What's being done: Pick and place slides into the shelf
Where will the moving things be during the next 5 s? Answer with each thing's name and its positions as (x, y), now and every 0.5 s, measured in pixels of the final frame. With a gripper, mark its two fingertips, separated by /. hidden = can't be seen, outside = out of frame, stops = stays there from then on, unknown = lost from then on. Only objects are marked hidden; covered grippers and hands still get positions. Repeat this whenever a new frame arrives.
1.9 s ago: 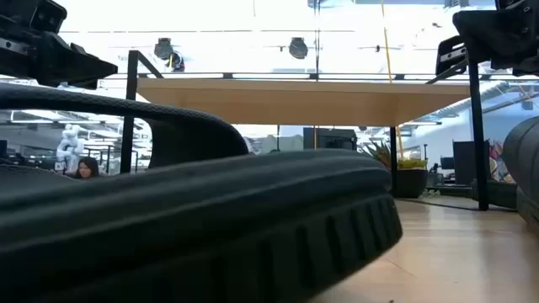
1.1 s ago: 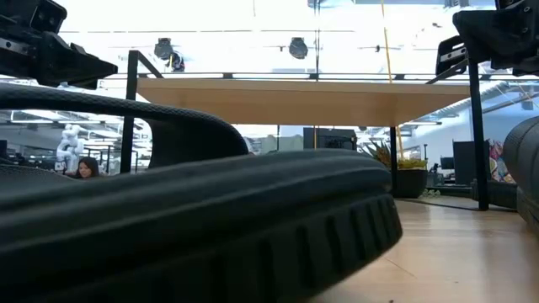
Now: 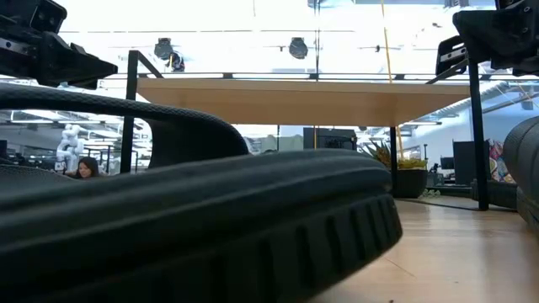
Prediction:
robot's left gripper: (117, 70)/(114, 69) (120, 70)/(119, 70) (122, 53)/(120, 53) (120, 10)/(118, 9) (129, 33)/(128, 32) (129, 35)/(128, 35) (130, 39)/(130, 39) (131, 43)/(130, 42) (131, 43)/(130, 43) (131, 45)/(131, 45) (131, 50)/(131, 50)
robot's right gripper: (455, 31)/(455, 31) (455, 31)/(455, 31) (455, 30)/(455, 30) (456, 25)/(456, 25) (429, 29)/(429, 29) (425, 24)/(423, 27) (487, 26)/(482, 32) outside outside outside outside

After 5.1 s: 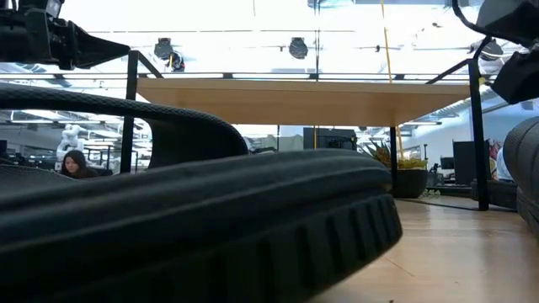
black slide sandal: (519, 189) (519, 189) (524, 177) (527, 129) (534, 98) (534, 72) (492, 8) (427, 5) (401, 17) (376, 36) (371, 57)
robot's right gripper: outside outside outside outside outside outside outside outside outside (375, 17)/(375, 18) (372, 39)/(372, 39)

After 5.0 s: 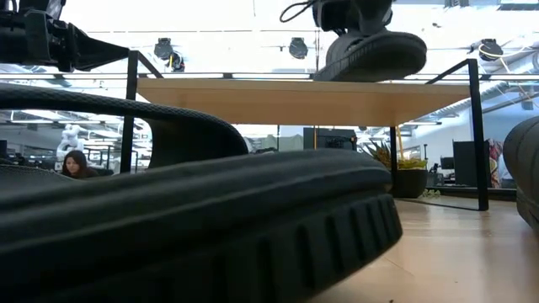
black slide sandal: (371, 57) (382, 61) (386, 62) (384, 63) (382, 65) (380, 66) (384, 64) (383, 64) (381, 66) (381, 66) (377, 70)
robot's right gripper: (372, 39)/(372, 39) (376, 57)/(376, 58) (375, 73)/(373, 84) (372, 69)/(367, 88) (371, 61)/(364, 83) (377, 56)/(370, 79) (387, 63)/(380, 87) (377, 62)/(369, 86) (383, 55)/(374, 82) (381, 63)/(373, 86) (375, 63)/(365, 85)

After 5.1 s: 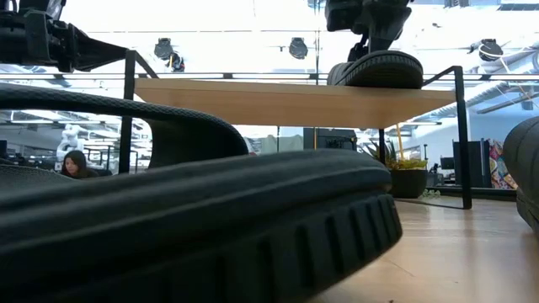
black slide sandal: (376, 71) (381, 64) (382, 64) (382, 64) (382, 64) (381, 63) (381, 61) stops
robot's right gripper: (376, 63)/(366, 85) (378, 38)/(368, 64) (362, 64)/(354, 72) (354, 70)/(353, 70) (372, 97)/(372, 97) (374, 110)/(374, 110) (380, 115)/(380, 115) (379, 112)/(379, 112) (380, 113)/(380, 113) (381, 111)/(381, 111) (387, 53)/(387, 53)

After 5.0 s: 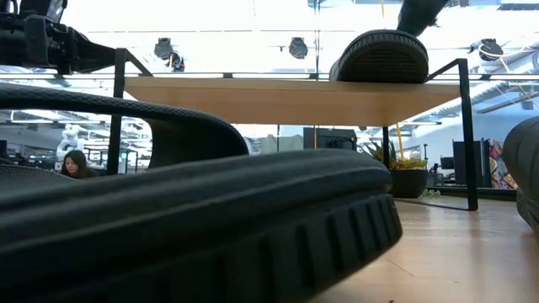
robot's left gripper: (131, 57)/(131, 57) (131, 57)/(131, 57) (131, 60)/(131, 60) (130, 48)/(130, 47) (119, 29)/(118, 27) outside (43, 16)/(39, 13) outside outside outside outside
robot's right gripper: (388, 46)/(388, 46) (408, 5)/(408, 5) (428, 19)/(428, 19) (433, 12)/(433, 12) (435, 28)/(435, 28) (435, 28)/(435, 28) (435, 30)/(435, 30) (435, 31)/(435, 31) (433, 30)/(433, 30) (420, 47)/(420, 47) (419, 45)/(419, 45)

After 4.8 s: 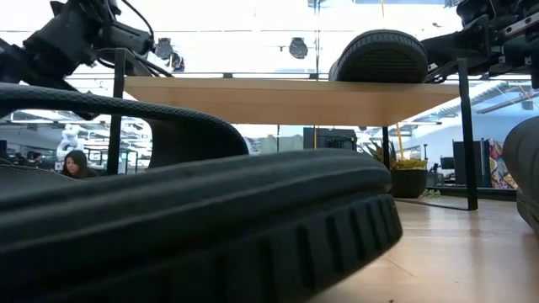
black slide sandal: hidden hidden hidden hidden hidden hidden hidden hidden (27, 159) (21, 138) (31, 69)
robot's left gripper: outside (15, 119)/(15, 119) (37, 129)/(12, 120) (57, 133)/(13, 116) (5, 109)/outside outside outside outside outside outside outside

